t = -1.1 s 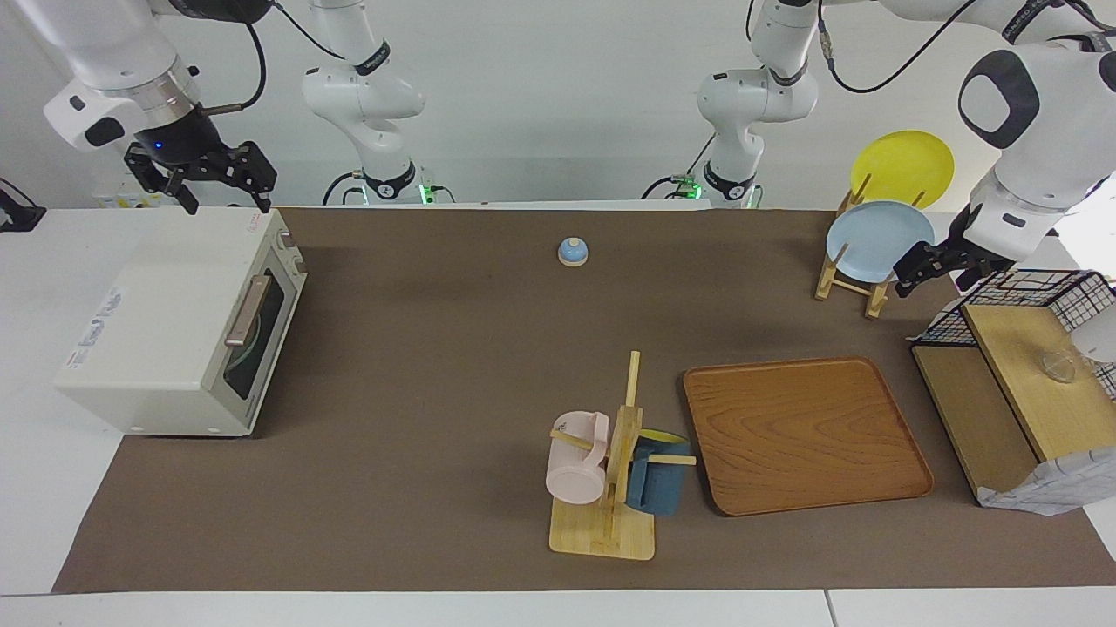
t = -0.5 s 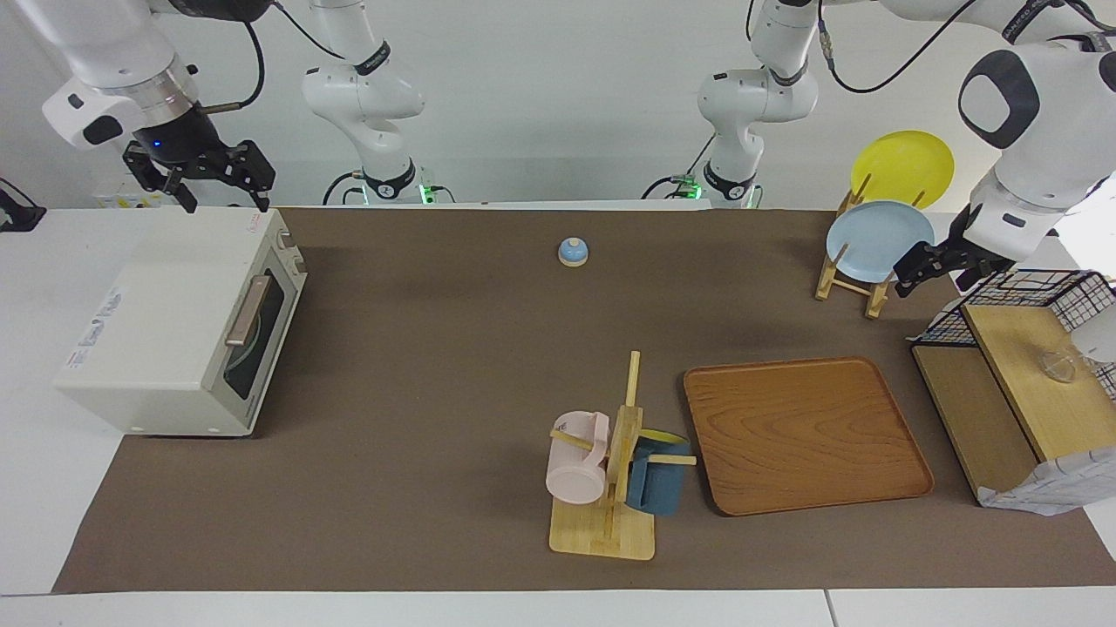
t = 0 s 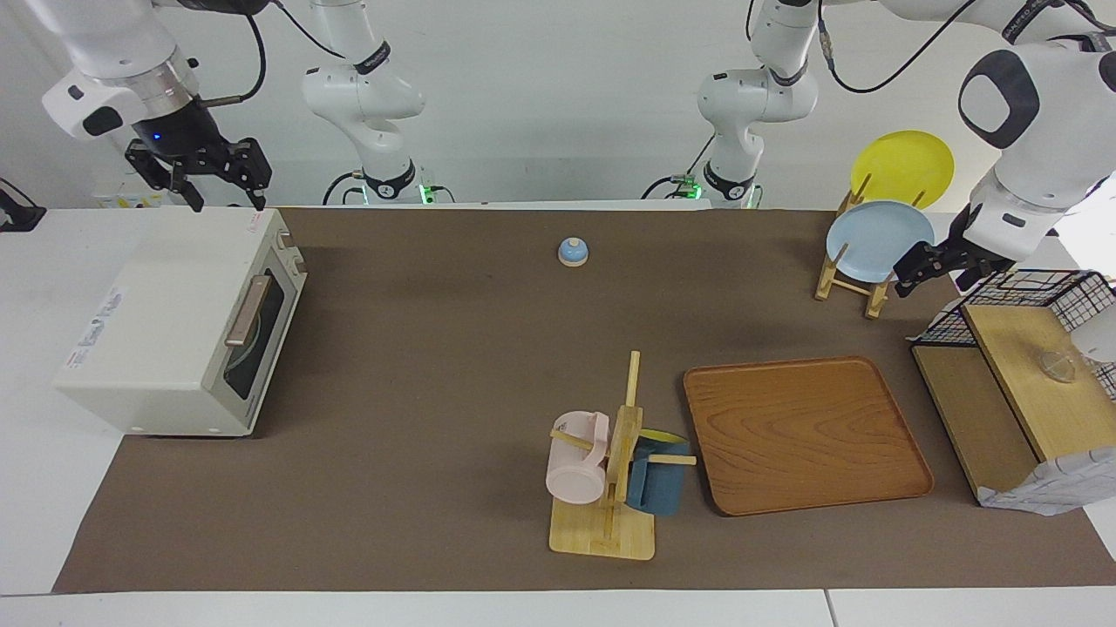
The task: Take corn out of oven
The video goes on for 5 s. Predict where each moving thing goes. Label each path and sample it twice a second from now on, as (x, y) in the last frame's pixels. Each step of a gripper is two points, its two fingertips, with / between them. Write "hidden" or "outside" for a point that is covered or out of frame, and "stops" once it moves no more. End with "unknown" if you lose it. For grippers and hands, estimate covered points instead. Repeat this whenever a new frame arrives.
oven door with glass window: (255, 334) (255, 334) (255, 334) (255, 334) (279, 345) (313, 359) stops
light green plate: hidden hidden hidden hidden hidden (249, 340) (260, 345) (260, 345) (260, 345) (260, 345) (326, 340)
yellow corn cob: hidden hidden hidden hidden hidden (249, 334) (256, 338) (256, 338) (256, 338) (259, 338) (325, 333)
robot's left gripper: (905, 292)/(962, 285) (905, 292)/(962, 285) (905, 292)/(962, 285) (905, 292)/(962, 285) (902, 292)/(959, 286) (903, 292)/(960, 285) (905, 292)/(961, 285) (905, 292)/(961, 285) (905, 292)/(962, 285) (908, 292)/(964, 285) (930, 293)/(985, 283)
robot's right gripper: (198, 205)/(259, 205) (262, 287)/(268, 287) (252, 293)/(253, 293) (251, 305)/(252, 305) (317, 330)/(318, 330) (362, 370)/(363, 370) (343, 345)/(370, 348) (295, 335)/(323, 338) (297, 343)/(320, 345) (305, 344)/(320, 345) (348, 337)/(351, 338)

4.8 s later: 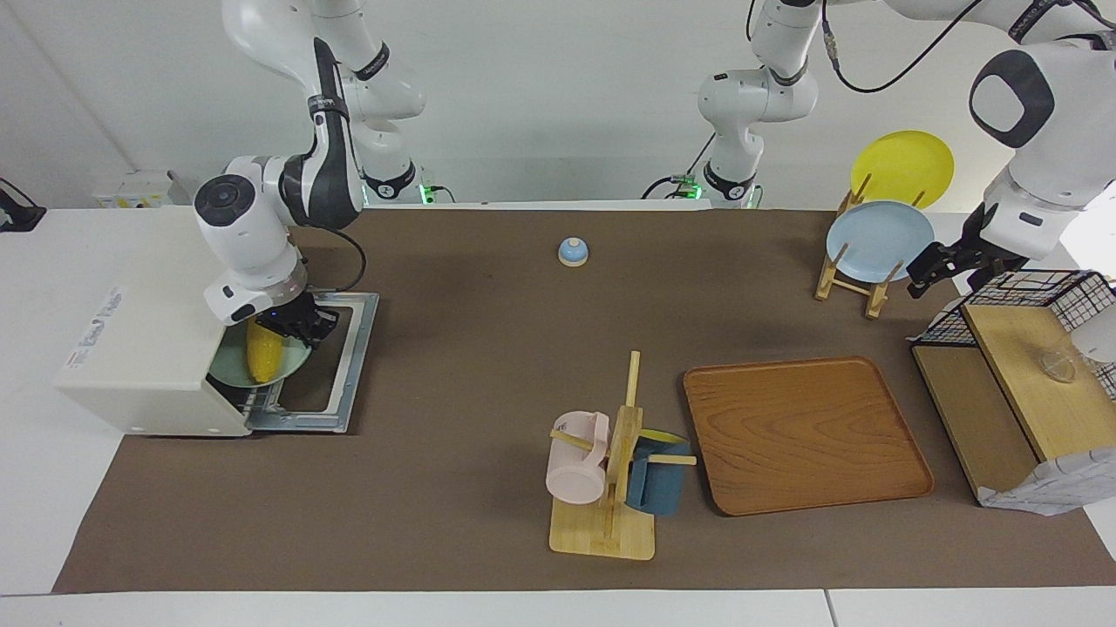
oven door with glass window: (317, 361) (317, 361) (317, 361) (317, 361) (317, 361) (317, 361) (317, 361) (292, 351) (266, 340) (255, 334) (255, 334)
light green plate: (260, 347) (428, 329) (549, 345) (584, 345) stops
yellow corn cob: (265, 340) (417, 323) (535, 340) (590, 351) (607, 352) (596, 349) (591, 348) (589, 347) (592, 347) (618, 350) (794, 403)
robot's left gripper: (920, 293)/(975, 284) (935, 295)/(989, 285) (921, 301)/(973, 291) (852, 312)/(905, 307) (652, 331)/(699, 329) (620, 353)/(664, 351) (614, 353)/(660, 351) (565, 332)/(610, 334) (574, 337)/(606, 338) (600, 338)/(626, 337) (775, 390)/(802, 386)
robot's right gripper: (312, 344)/(316, 345) (473, 322)/(475, 323) (594, 351)/(595, 351) (609, 351)/(631, 362) (429, 363)/(450, 369) (377, 362)/(377, 362) (368, 362)/(369, 362) (348, 345)/(349, 345) (254, 304)/(260, 305) (194, 239)/(248, 242) (188, 227)/(249, 230)

